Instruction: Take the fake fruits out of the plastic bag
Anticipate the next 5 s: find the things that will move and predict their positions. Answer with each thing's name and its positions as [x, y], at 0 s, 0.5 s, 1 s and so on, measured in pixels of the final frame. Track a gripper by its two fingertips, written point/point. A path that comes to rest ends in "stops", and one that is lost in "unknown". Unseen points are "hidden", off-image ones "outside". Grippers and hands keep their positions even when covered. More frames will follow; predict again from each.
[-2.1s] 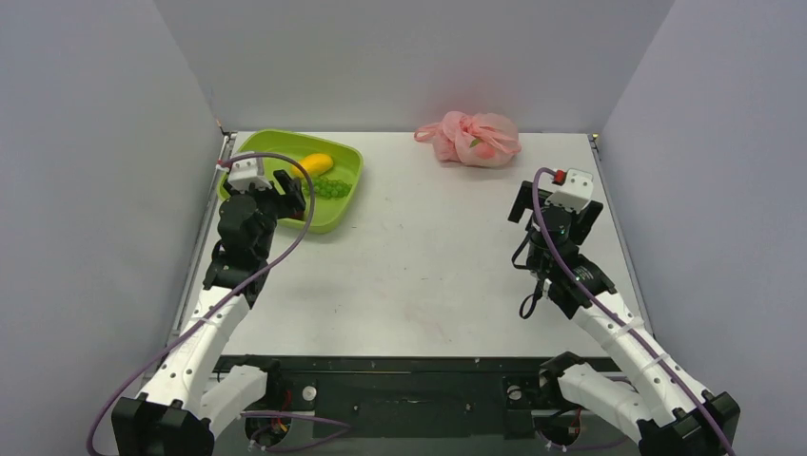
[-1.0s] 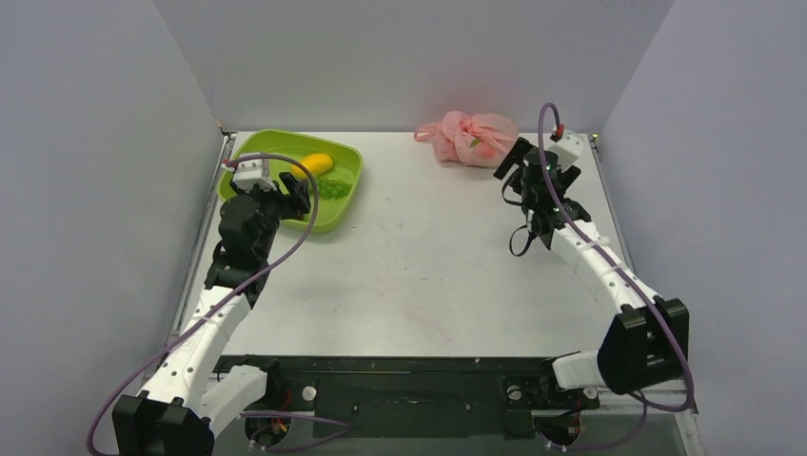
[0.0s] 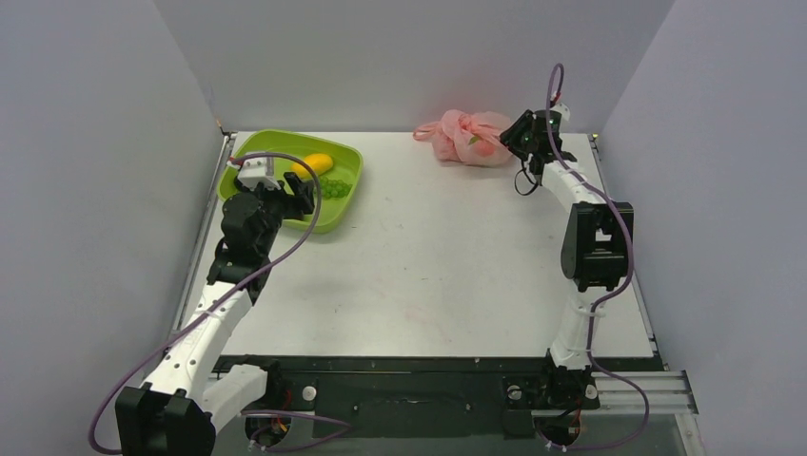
pink plastic bag: [472, 139] [470, 162] [451, 214] [429, 258] [428, 279] [427, 285] [425, 286] [423, 285] [423, 284] stops
robot's left gripper: [283, 181]/[310, 180] [292, 185]/[319, 185] [303, 190]/[329, 191] [361, 209]/[383, 219] [395, 246]/[411, 261] [404, 266]/[411, 275] [405, 266]/[407, 268] [406, 257]/[407, 258] [408, 257]/[409, 258] [409, 256]/[411, 257] [405, 249]/[406, 250]
robot's right gripper: [502, 137]/[510, 143] [488, 179]/[489, 180] [448, 240]/[450, 240] [418, 294]/[420, 293] [407, 315]/[410, 315] [415, 313]/[420, 312] [439, 281]/[460, 279] [427, 280]/[449, 270] [416, 272]/[435, 263] [420, 265]/[436, 260] [431, 262]/[433, 261]

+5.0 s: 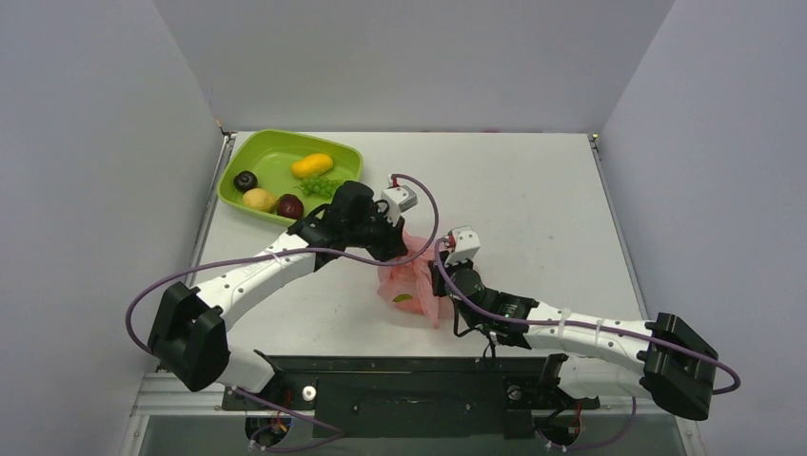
robot's left gripper: [405, 249]/[407, 251] [382, 227]/[384, 228] [383, 223]/[384, 224] [386, 225]/[388, 227] [384, 224]/[386, 225] [380, 221]/[382, 222] [377, 218]/[390, 228] [384, 228]/[398, 244] [402, 245]/[412, 264] [410, 248]/[412, 251] [396, 232]/[398, 234]
robot's right gripper: [431, 262]/[433, 261] [463, 257]/[466, 257] [455, 253]/[473, 249] [416, 252]/[438, 239] [439, 248]/[442, 247] [469, 252]/[472, 252] [460, 251]/[462, 250] [438, 263]/[440, 262] [438, 263]/[440, 262] [440, 256]/[442, 255] [459, 245]/[462, 244]

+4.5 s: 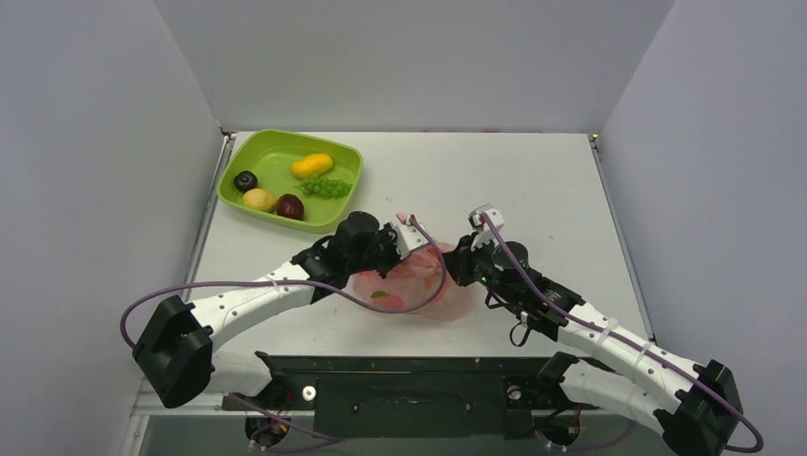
pink plastic bag: [412, 280] [419, 276] [425, 272] [429, 259] [431, 233] [432, 234] [428, 245] [432, 247] [440, 226] [442, 216] [435, 238]
robot's left gripper: [409, 250]/[410, 253] [396, 231]/[398, 233] [397, 212]/[399, 214] [345, 192]/[347, 192] [329, 174]/[331, 174] [342, 187]/[344, 187] [344, 189]/[347, 189] [347, 190]/[350, 190] [346, 187]/[348, 188] [345, 185]/[347, 185] [342, 194]/[344, 193]
robot's right gripper: [440, 256]/[442, 255] [460, 245]/[462, 245] [463, 248]/[466, 247] [471, 241]/[473, 241] [474, 169]/[477, 169] [442, 253]/[456, 246] [446, 243]/[480, 232] [418, 202]/[453, 192] [464, 150]/[467, 149] [472, 164]/[475, 164] [448, 249]/[451, 248]

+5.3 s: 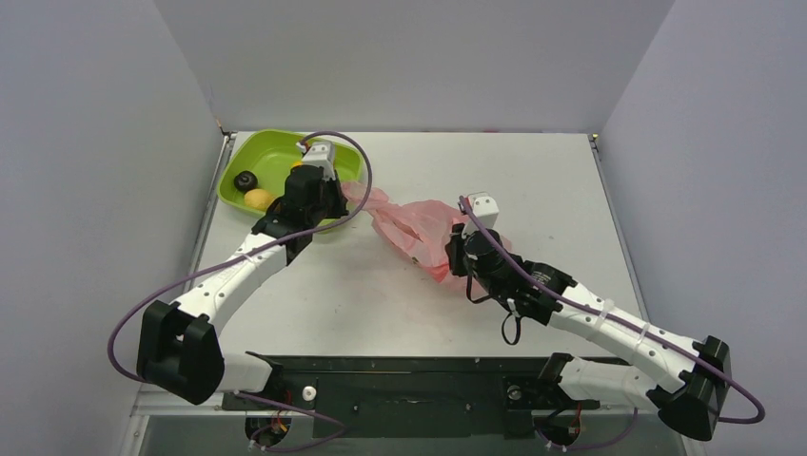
pink plastic bag: [435, 241] [435, 245] [435, 248] [436, 249] [436, 253] [415, 263] [411, 269] [413, 270] [414, 271] [415, 267] [415, 265]
robot's left gripper: [344, 196]/[346, 196] [328, 228]/[340, 224] [324, 258]/[337, 258] [351, 262]/[364, 253] [363, 226]/[364, 225] [358, 180]/[359, 178] [353, 220]/[354, 219] [347, 214]/[348, 213] [352, 210]/[353, 209] [352, 211]/[353, 210] [349, 219]/[351, 216]
robot's right gripper: [446, 247]/[450, 246] [444, 261]/[447, 261] [448, 267]/[453, 266] [443, 265]/[448, 264] [438, 280]/[442, 278] [411, 327]/[415, 324] [405, 309]/[433, 290] [402, 245]/[435, 228] [386, 262]/[410, 244] [395, 256]/[408, 248] [405, 245]/[408, 244]

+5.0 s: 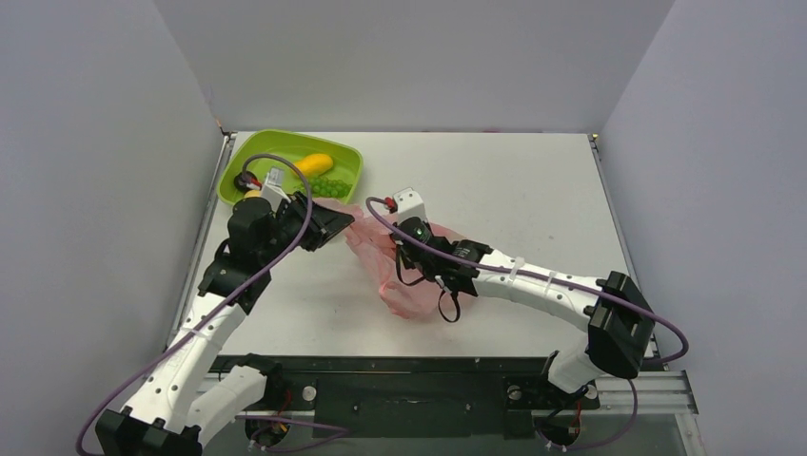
pink plastic bag: [415, 265] [412, 256] [409, 254] [411, 256] [438, 248] [429, 255] [428, 255] [427, 260] [430, 268] stops
green apple: hidden [406, 254] [405, 254] [405, 254] [422, 247] [421, 253] [421, 254] [422, 256] hidden hidden [429, 261]
red apple: hidden [405, 232] [405, 232] [406, 232] [431, 231] [438, 231] [440, 230] hidden hidden hidden hidden
robot's left gripper: [348, 219]/[351, 216] [328, 237]/[335, 230] [366, 274]/[376, 264] [381, 255]/[383, 253] [367, 275]/[369, 274] [361, 287]/[369, 282] [361, 267]/[372, 263] [376, 261]/[384, 254] [384, 244]/[385, 243] [371, 239]/[376, 233] [343, 274]/[356, 270]
robot's right gripper: [406, 244]/[408, 243] [417, 230]/[419, 229] [411, 226]/[414, 226] [422, 223]/[424, 223] [484, 185]/[486, 186] [454, 199]/[458, 198] [452, 212]/[489, 208] [445, 269]/[466, 268] [453, 326]/[456, 326] [437, 322]/[441, 321] [429, 303]/[453, 297]

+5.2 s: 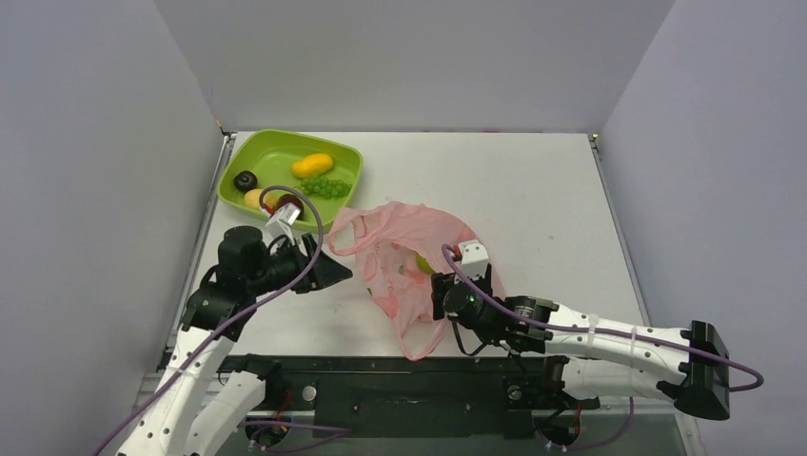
pink plastic bag: [422, 268] [419, 268] [419, 268] [420, 265] [420, 263] [423, 261] [428, 260] [442, 261] stops
green apple: [429, 261] [429, 261] [430, 260] [433, 260] [439, 260] [442, 261] [447, 260] [458, 258] [459, 253] [443, 249] [412, 261]
robot's left gripper: [339, 273]/[351, 271] [388, 293]/[401, 296] [400, 273]/[416, 275] [407, 273]/[423, 275] [413, 258]/[437, 262] [416, 249]/[440, 252] [413, 245]/[448, 250] [437, 240]/[471, 246] [440, 245]/[467, 250] [434, 255]/[459, 259] [395, 252]/[413, 254]
robot's right gripper: [434, 295]/[463, 288] [429, 270]/[461, 263] [440, 268]/[450, 266] [455, 257]/[457, 257] [458, 264]/[461, 264] [460, 267]/[463, 267] [461, 267]/[464, 267] [470, 273]/[473, 273] [480, 275]/[482, 276] stops

